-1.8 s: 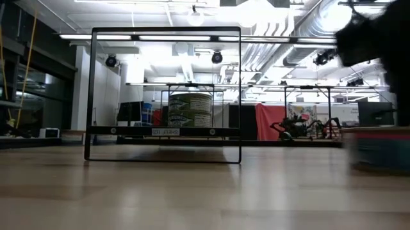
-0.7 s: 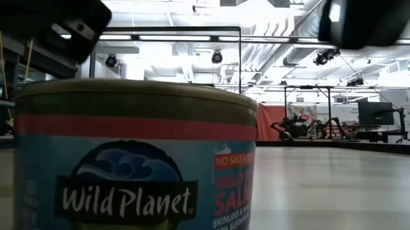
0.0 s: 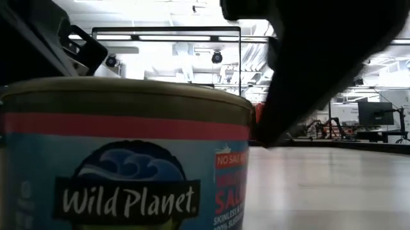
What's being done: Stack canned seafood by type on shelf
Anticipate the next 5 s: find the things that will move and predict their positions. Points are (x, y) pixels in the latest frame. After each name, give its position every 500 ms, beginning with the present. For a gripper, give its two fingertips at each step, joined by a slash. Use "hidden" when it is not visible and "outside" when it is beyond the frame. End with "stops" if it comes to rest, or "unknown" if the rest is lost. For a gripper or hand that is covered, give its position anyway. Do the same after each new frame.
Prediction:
blue and pink salmon can: (127, 167) (93, 124) (67, 109) (59, 110) (60, 111) (58, 111) (92, 98) (151, 75) (202, 59) (220, 62) (214, 63)
robot's left gripper: (61, 78)/(61, 78) (77, 101)/(77, 101) (126, 110)/(126, 110) (80, 17)/(80, 17) outside outside outside outside outside outside outside
robot's right gripper: (267, 147)/(267, 147) (226, 126)/(226, 126) (156, 4)/(156, 4) outside outside/(118, 42) (78, 91)/(122, 119) outside (166, 6)/(171, 6) (206, 58)/(207, 57) (223, 58)/(223, 61) (224, 63)/(223, 66)

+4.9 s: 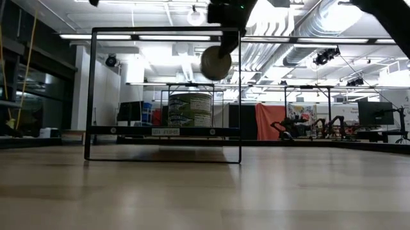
blue and pink salmon can: (216, 63) (204, 61) (197, 74) (195, 86) (195, 85) (194, 88) (193, 89) (195, 88) (198, 88) (197, 89) (196, 92)
robot's left gripper: outside outside outside outside outside outside outside outside outside outside (133, 1)/(133, 1)
robot's right gripper: (221, 57)/(220, 61) (223, 54)/(226, 54) (199, 83)/(200, 74) (192, 85)/(193, 77) (193, 81)/(194, 72) (191, 88)/(191, 79) (189, 88)/(190, 79) (195, 87)/(197, 77) (195, 90)/(196, 80) (198, 96)/(197, 84) (200, 96)/(201, 84)

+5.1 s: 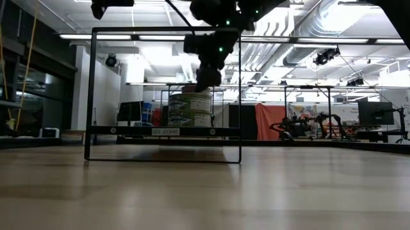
robot's left gripper: (133, 1)/(133, 1) (127, 17)/(127, 17) (107, 42)/(107, 42) (59, 21)/(59, 21) outside outside outside (173, 125)/(173, 125) (176, 63)/(176, 63) (173, 76)/(173, 76) (177, 74)/(177, 74)
robot's right gripper: (196, 93)/(198, 82) (202, 70)/(208, 66) (249, 80)/(248, 82) (301, 89)/(299, 97) (301, 78)/(302, 79) (300, 90)/(300, 90) (359, 88)/(359, 88) outside outside (320, 159)/(320, 159) (309, 153)/(309, 153)

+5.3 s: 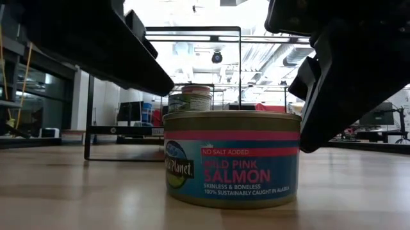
blue and pink salmon can: (231, 159) (227, 159) (218, 144) (189, 134) (152, 122) (165, 122) (202, 122) (213, 122) (200, 122) (190, 123) (193, 122)
robot's left gripper: (170, 76)/(170, 76) (177, 101)/(177, 101) (167, 118)/(167, 118) (140, 132)/(140, 132) (121, 150)/(121, 150) (116, 58)/(116, 58) (192, 53)/(192, 53) (26, 52)/(26, 52) (26, 42)/(26, 42) (55, 46)/(55, 46) (66, 50)/(66, 50)
robot's right gripper: (306, 153)/(306, 153) (297, 139)/(297, 139) (251, 58)/(251, 58) (278, 59)/(278, 59) (298, 62)/(298, 62) (370, 77)/(370, 77) (340, 13)/(340, 13) outside outside/(236, 12) (192, 61)/(225, 95) (177, 41)/(216, 83)

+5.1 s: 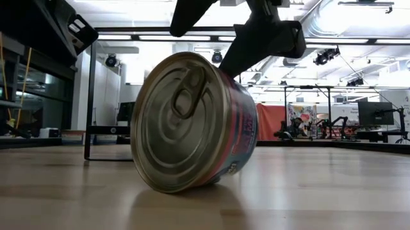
blue and pink salmon can: (193, 122) (198, 122) (194, 122) (201, 114) (238, 72) (275, 31) hidden (324, 67) (233, 59) (199, 76) (191, 81)
robot's left gripper: (69, 50)/(69, 50) (72, 51)/(72, 51) (72, 52)/(72, 52) (79, 54)/(79, 54) (84, 54)/(84, 54) outside outside outside outside (156, 1)/(156, 1) (147, 6)/(147, 6)
robot's right gripper: (178, 40)/(218, 84) (180, 33)/(217, 84) (184, 28)/(231, 87) (175, 59)/(222, 103) (189, 130)/(234, 153) outside/(272, 36) outside (308, 54)/(318, 68) (234, 46)/(237, 61) (197, 67)/(201, 80) (190, 70)/(197, 88)

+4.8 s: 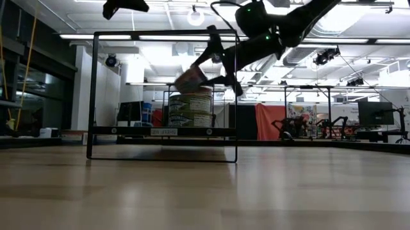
blue and pink salmon can: (191, 80) (191, 82) (194, 83) (194, 84) (194, 84) (193, 84) (196, 86) stops
blue and pink salmon can: (76, 137) (76, 137) (76, 137) (76, 137) (76, 137) (76, 137) (76, 137) (76, 137) (78, 137) (80, 137) (90, 139)
robot's left gripper: (148, 7)/(148, 7) (147, 6)/(147, 6) (150, 13)/(150, 13) (151, 14)/(151, 14) (151, 14)/(151, 14) (150, 16)/(150, 16) (145, 31)/(145, 31) (107, 101)/(107, 101) (88, 116)/(88, 116) (77, 132)/(77, 132) (80, 136)/(80, 136)
robot's right gripper: (190, 69)/(197, 85) (191, 73)/(199, 90) (194, 81)/(204, 97) (196, 76)/(209, 90) (197, 77)/(209, 91) (198, 78)/(211, 90) (208, 65)/(220, 78) (269, 76)/(271, 77) (268, 103)/(268, 103) (263, 98)/(263, 98) (263, 94)/(263, 94)

